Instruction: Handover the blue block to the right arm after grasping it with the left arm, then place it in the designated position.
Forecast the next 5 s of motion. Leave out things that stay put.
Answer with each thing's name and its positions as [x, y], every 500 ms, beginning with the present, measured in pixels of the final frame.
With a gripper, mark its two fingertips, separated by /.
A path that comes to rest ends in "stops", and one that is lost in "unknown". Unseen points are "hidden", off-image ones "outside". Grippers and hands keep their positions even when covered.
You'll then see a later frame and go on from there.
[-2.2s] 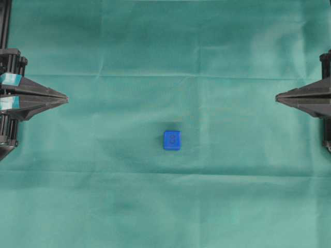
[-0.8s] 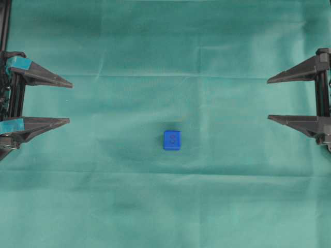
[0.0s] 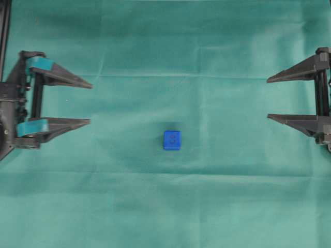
robot's left gripper: [99, 78]/[93, 125] [147, 79]/[143, 127] [170, 81]/[167, 129] [172, 89]/[170, 133] [173, 91]/[171, 135] [173, 91]/[171, 135] [174, 91]/[172, 135] [176, 93]/[174, 136] [178, 107]/[177, 146] [181, 116]/[180, 152] [180, 121]/[178, 155]
robot's right gripper: [273, 120]/[271, 76] [272, 120]/[270, 76] [270, 121]/[269, 77] [270, 121]/[268, 77] [268, 121]/[266, 78] [268, 121]/[266, 77] [268, 121]/[266, 77] [267, 121]/[265, 78] [265, 122]/[264, 79] stops

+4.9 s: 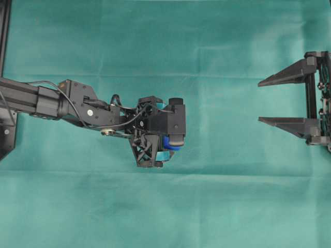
blue block: [172, 140] [172, 139] [172, 139] [170, 136] [166, 124] [158, 113] [158, 113] [158, 113] [158, 113] [154, 110] [148, 106]
robot's left gripper: [180, 121]/[178, 154] [180, 130]/[179, 146] [179, 130]/[179, 146] [177, 123]/[177, 140] [174, 112]/[173, 132] [168, 100]/[167, 122] [168, 99]/[166, 121] [168, 99]/[166, 122] [168, 99]/[166, 122] [168, 99]/[166, 121] [154, 92]/[152, 115]

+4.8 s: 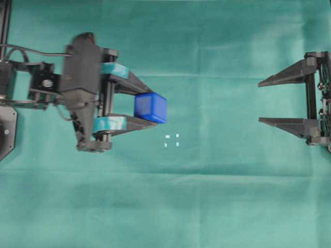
blue block: [151, 107] [143, 104] [139, 101] stops
robot's left gripper: [160, 95]/[158, 118] [149, 88]/[147, 112] stops
robot's right gripper: [263, 123]/[262, 81] [263, 123]/[262, 80] [263, 123]/[262, 80] [263, 122]/[262, 77] [264, 118]/[264, 69] [265, 121]/[270, 82] [265, 121]/[271, 89] [265, 121]/[271, 89] [264, 121]/[270, 89] [261, 123]/[266, 91] [233, 121]/[232, 89]

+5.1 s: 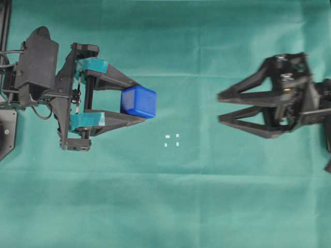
blue block: [138, 102] [138, 102] [138, 102] [138, 102] [138, 101] [138, 99] [139, 97] [143, 95] [169, 93] [185, 91] [187, 97]
robot's left gripper: [149, 88]/[147, 112] [149, 89]/[146, 113] [149, 89]/[147, 113] [149, 89]/[147, 113] [149, 88]/[146, 113] [148, 88]/[146, 112] [149, 81]/[146, 120] [148, 74]/[143, 125] [144, 74]/[140, 125] stops
robot's right gripper: [223, 121]/[220, 88] [176, 117]/[164, 85] [144, 116]/[128, 84] [139, 115]/[123, 83] [138, 109]/[127, 88] [139, 106]/[128, 85] [139, 105]/[128, 84] [144, 105]/[134, 84] [180, 103]/[173, 83] [183, 104]/[176, 82] [182, 107]/[179, 75]

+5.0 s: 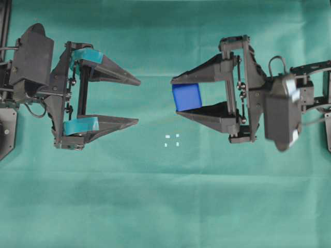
blue block: [187, 97] [187, 93] [187, 92] [187, 91] [187, 92] [187, 92] [188, 93] [192, 94] [200, 97] [193, 108] [186, 118]
robot's right gripper: [182, 107]/[179, 75] [180, 105]/[182, 75] [180, 105]/[182, 76] [181, 104]/[183, 76] [181, 104]/[183, 75] [181, 104]/[183, 76] [181, 105]/[183, 76] [185, 106]/[189, 78] [193, 107]/[200, 81] [191, 110]/[197, 85] [178, 126]/[184, 104]

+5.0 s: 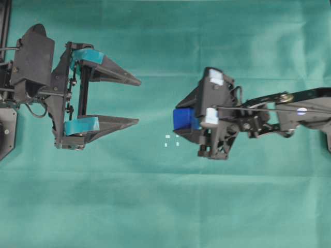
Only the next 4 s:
blue block: [186, 119] [178, 128] [168, 133] [165, 135] [164, 136] [169, 136] [176, 133] stops
robot's right gripper: [177, 127]/[183, 105] [169, 136]/[174, 116] [161, 140]/[166, 120] [158, 142]/[163, 124] [158, 143]/[162, 124] [158, 148]/[165, 118] [158, 146]/[165, 116] [161, 129]/[170, 95] [173, 106]/[186, 68]

